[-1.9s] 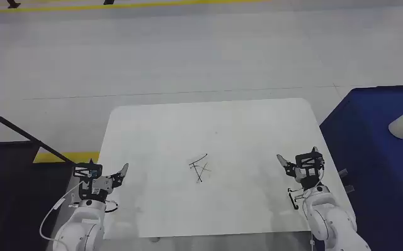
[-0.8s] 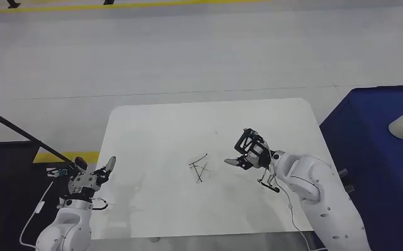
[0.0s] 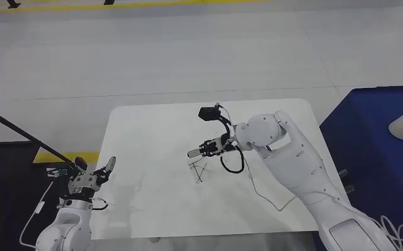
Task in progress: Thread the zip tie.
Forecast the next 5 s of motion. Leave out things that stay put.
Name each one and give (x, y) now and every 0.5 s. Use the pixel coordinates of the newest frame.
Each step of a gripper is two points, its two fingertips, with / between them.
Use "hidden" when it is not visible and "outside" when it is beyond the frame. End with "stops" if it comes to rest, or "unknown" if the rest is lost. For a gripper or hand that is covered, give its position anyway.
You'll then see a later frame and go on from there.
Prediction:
black zip tie: (197, 173) (197, 173) (197, 173) hidden hidden hidden (187, 177) (193, 188) (202, 191) (208, 202) (208, 205)
robot's right gripper: (188, 155)/(215, 148) (177, 162)/(204, 160) (193, 165)/(199, 164) (192, 174)/(200, 171) (192, 175)/(197, 173) (192, 173)/(192, 173) (183, 171)/(183, 171) (189, 187)/(189, 187) (201, 190)/(201, 190) (203, 197)/(203, 197) (207, 199)/(207, 198)

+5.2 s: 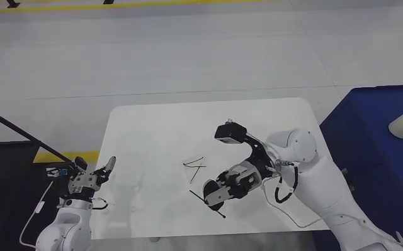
black zip tie: (207, 204) (170, 186) (157, 174) (177, 183) (165, 187) (154, 191) (153, 200) (170, 216) (188, 221) (206, 170) (188, 107)
robot's right gripper: (205, 204)/(205, 204) (158, 177)/(157, 176) (150, 182)/(149, 182) (181, 176)/(180, 177) (158, 225)/(157, 224) (151, 175)/(151, 174) (148, 199)/(148, 199) (173, 174)/(172, 174) outside (213, 124)/(212, 124) (188, 103)/(187, 104)

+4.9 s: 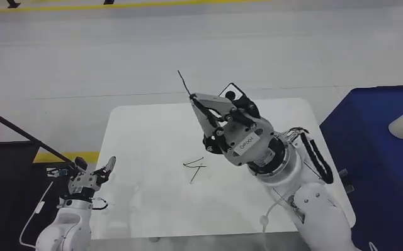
black zip tie: (192, 99) (172, 140) (151, 181) (153, 194) (169, 190) (185, 185) (251, 99) (210, 141) (212, 153) (204, 164) (196, 175)
robot's left gripper: (79, 160)/(117, 158) (79, 160)/(117, 158) (79, 160)/(117, 158) (79, 160)/(117, 158) (79, 160)/(117, 158) (79, 160)/(117, 158) (79, 160)/(117, 158) (101, 159)/(132, 161) (128, 180)/(152, 188) (153, 177)/(146, 191) (153, 167)/(152, 182)
robot's right gripper: (192, 95)/(191, 96) (164, 142)/(164, 143) (143, 185)/(142, 185) (177, 209)/(176, 209) (190, 223)/(188, 222) (187, 184)/(185, 183) (250, 98)/(249, 98) (209, 139)/(209, 139) (211, 152)/(211, 152) (196, 180)/(196, 180) (192, 178)/(192, 178)

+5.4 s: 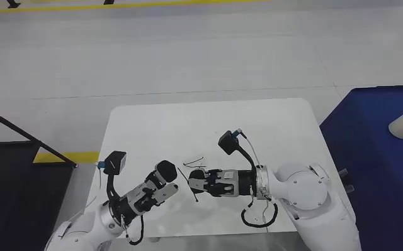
black zip tie: (189, 184) (188, 186) (187, 187) (187, 188) (177, 177) (162, 167) (173, 165) (183, 166) (189, 167) (192, 166) (191, 165)
robot's left gripper: (173, 165)/(176, 188) (178, 159)/(181, 169) (179, 166)/(182, 176) (181, 172)/(181, 172) (170, 163)/(171, 163) (148, 157)/(149, 158) (160, 154)/(160, 155) (195, 179)/(196, 180) (197, 175)/(198, 175) (200, 176)/(200, 176) (201, 178)/(202, 178)
robot's right gripper: (187, 183)/(187, 183) (186, 185)/(186, 185) (186, 186)/(186, 186) (185, 186)/(186, 186) (184, 193)/(193, 176) (229, 164)/(212, 172) (229, 157)/(208, 197) (220, 128)/(204, 184) (205, 133)/(196, 186) (192, 155)/(191, 164) (189, 160)/(188, 168)

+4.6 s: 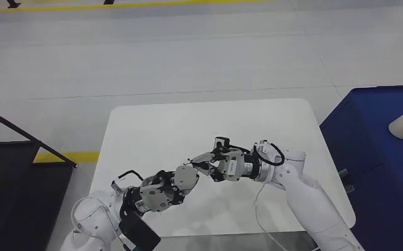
black zip tie: (192, 164) (191, 165) (191, 165) (192, 164) (195, 162) (216, 146) (227, 146) (233, 161) (238, 189) (230, 221) (229, 233)
robot's left gripper: (200, 176)/(200, 176) (202, 178)/(202, 178) (202, 174)/(202, 174) (201, 173)/(201, 173) (189, 168)/(201, 183) (151, 155)/(195, 204) (175, 170)/(197, 220) (187, 181)/(187, 218) (194, 194)/(186, 216) (204, 200)/(193, 200) (217, 211)/(208, 210)
robot's right gripper: (190, 161)/(190, 162) (189, 161)/(189, 167) (190, 161)/(189, 167) (191, 163)/(191, 165) (195, 156)/(195, 156) (209, 137)/(209, 137) (228, 138)/(228, 139) (232, 169)/(232, 169) (230, 191)/(230, 191) (226, 213)/(226, 213) (224, 242)/(224, 242)

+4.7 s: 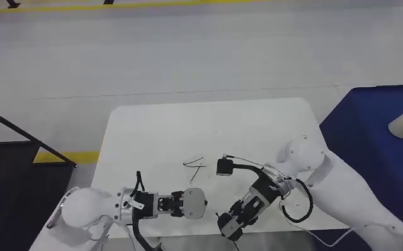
black zip tie: (227, 232) (229, 233) (231, 233) (232, 233) (233, 233) (233, 233) (234, 234) (233, 231) (228, 210) (226, 181) (224, 181)
robot's left gripper: (206, 203)/(198, 205) (221, 212)/(213, 211) (222, 207)/(218, 207) (224, 212)/(222, 211) (222, 210)/(222, 210) (224, 212)/(217, 211) (224, 213)/(224, 213) (225, 216)/(225, 216) (219, 201)/(219, 201) (207, 169)/(207, 169) (209, 170)/(209, 170)
robot's right gripper: (222, 237)/(222, 237) (225, 239)/(225, 239) (227, 236)/(227, 236) (229, 238)/(229, 238) (228, 236)/(228, 236) (229, 237)/(229, 237) (229, 238)/(229, 238) (229, 239)/(229, 239) (240, 230)/(228, 227) (259, 181)/(221, 188) (227, 180)/(217, 184)

